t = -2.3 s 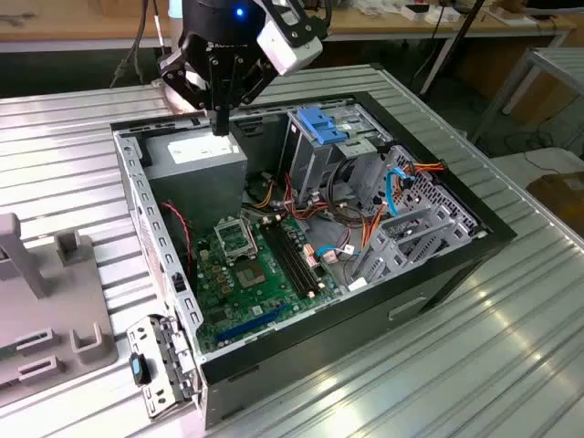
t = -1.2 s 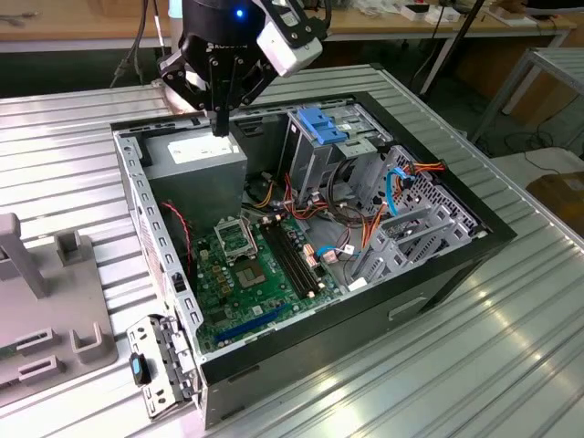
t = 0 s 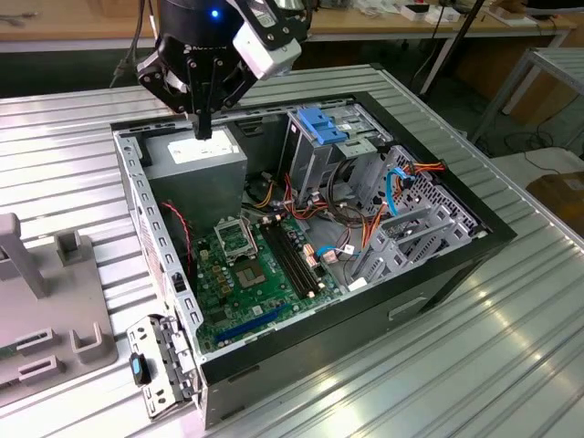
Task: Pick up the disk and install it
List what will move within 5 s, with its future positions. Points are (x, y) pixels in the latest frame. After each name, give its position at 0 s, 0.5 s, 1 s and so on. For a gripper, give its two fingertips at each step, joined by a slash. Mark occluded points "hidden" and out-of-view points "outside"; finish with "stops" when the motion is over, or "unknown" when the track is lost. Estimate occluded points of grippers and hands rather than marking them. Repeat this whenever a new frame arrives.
gripper: (207, 135)/(207, 135) (198, 136)/(198, 136) (192, 137)/(191, 137) (188, 138)/(187, 138) (182, 139)/(181, 139) (179, 140)/(179, 140) (179, 140)/(178, 140) (179, 140)/(178, 140) (170, 141)/(169, 141) (159, 143)/(159, 143) (155, 144)/(154, 144)

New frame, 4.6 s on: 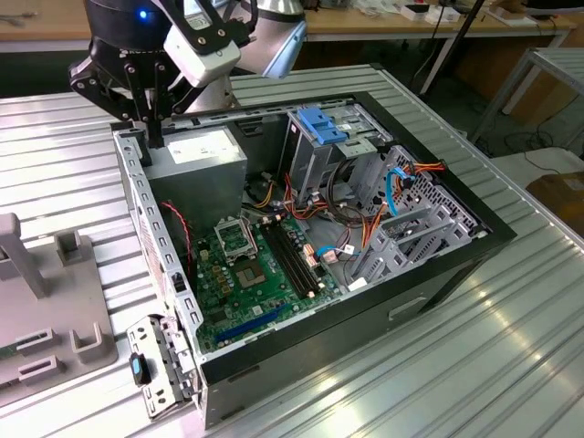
gripper: (159, 143)/(158, 143) (154, 144)/(153, 144) (151, 144)/(151, 145) (149, 145)/(148, 145) (147, 145)/(146, 145) (145, 146)/(144, 146) (145, 146)/(144, 146) (145, 146)/(144, 146) (139, 147)/(138, 147) (128, 149)/(127, 149) (127, 149)/(126, 149)

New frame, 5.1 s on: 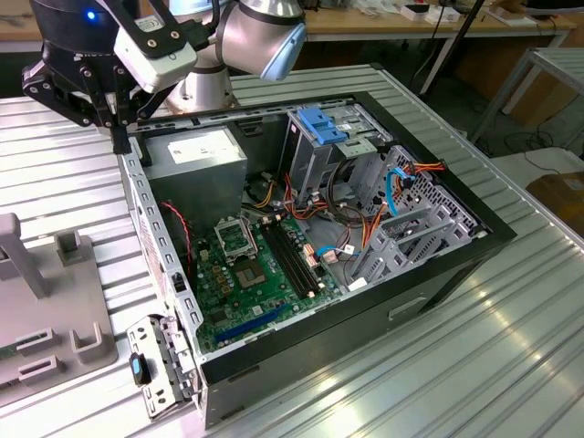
gripper: (127, 149)/(126, 149) (127, 149)/(126, 149) (122, 150)/(121, 150) (116, 151)/(116, 151) (116, 151)/(115, 151) (116, 151)/(115, 151) (114, 151)/(114, 151) (111, 152)/(110, 152) stops

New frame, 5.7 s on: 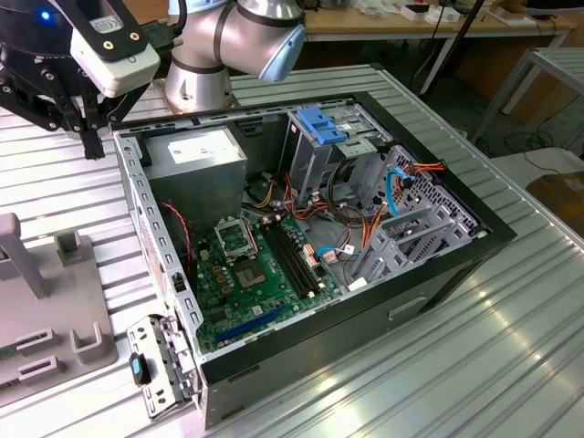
gripper: (99, 154)/(99, 154) (94, 155)/(93, 155) (89, 156)/(88, 156) (87, 156)/(86, 156) (86, 156)/(85, 156) (86, 156)/(85, 156) (85, 156)/(84, 156) (63, 160)/(63, 160) (54, 162)/(53, 162) (37, 165)/(37, 165) (21, 168)/(20, 168)

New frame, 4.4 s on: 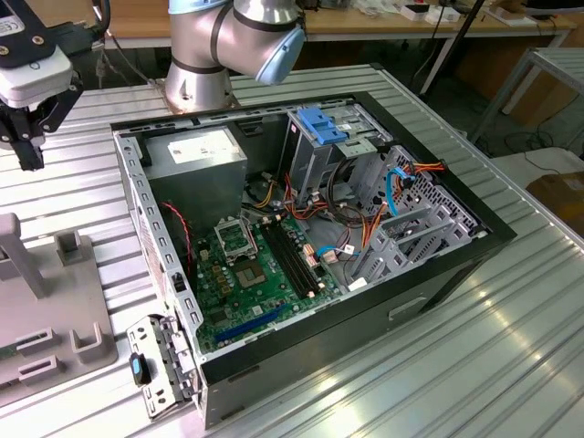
gripper: (40, 164)/(39, 165) (25, 167)/(24, 167) (10, 170)/(10, 170) (4, 171)/(3, 171) (3, 171)/(3, 171) (3, 171)/(2, 171) outside outside outside outside outside

